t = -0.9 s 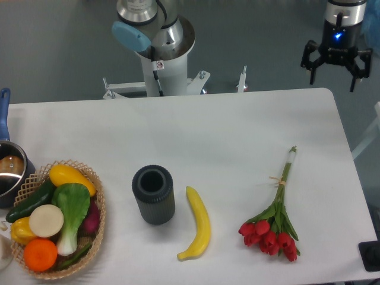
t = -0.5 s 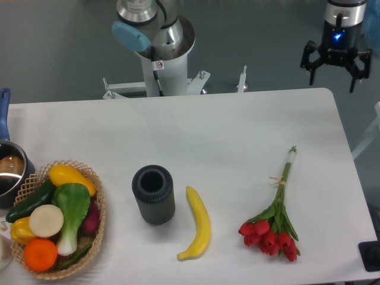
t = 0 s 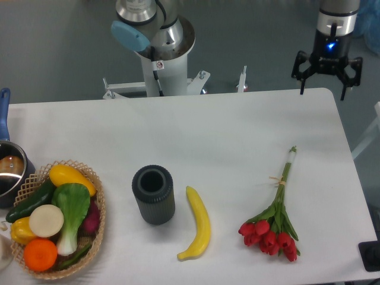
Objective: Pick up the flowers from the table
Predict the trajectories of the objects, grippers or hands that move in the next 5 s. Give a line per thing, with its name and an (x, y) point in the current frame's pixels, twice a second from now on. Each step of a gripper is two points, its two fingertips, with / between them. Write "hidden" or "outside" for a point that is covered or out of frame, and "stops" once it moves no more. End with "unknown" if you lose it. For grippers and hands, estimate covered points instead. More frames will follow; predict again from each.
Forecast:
bunch of red tulips: (274, 214) (274, 214) (274, 214) (274, 214) (274, 214) (274, 214) (274, 214) (274, 213) (273, 211) (275, 208) (294, 198)
gripper: (340, 97)/(303, 92) (309, 131)/(276, 123) (307, 175)/(275, 164) (297, 203)/(267, 190) (291, 209)/(261, 195) (289, 212)/(260, 198) (288, 213)/(260, 199) (284, 212)/(262, 202) (279, 210)/(265, 203) (278, 207)/(269, 203) (295, 196)/(285, 193)

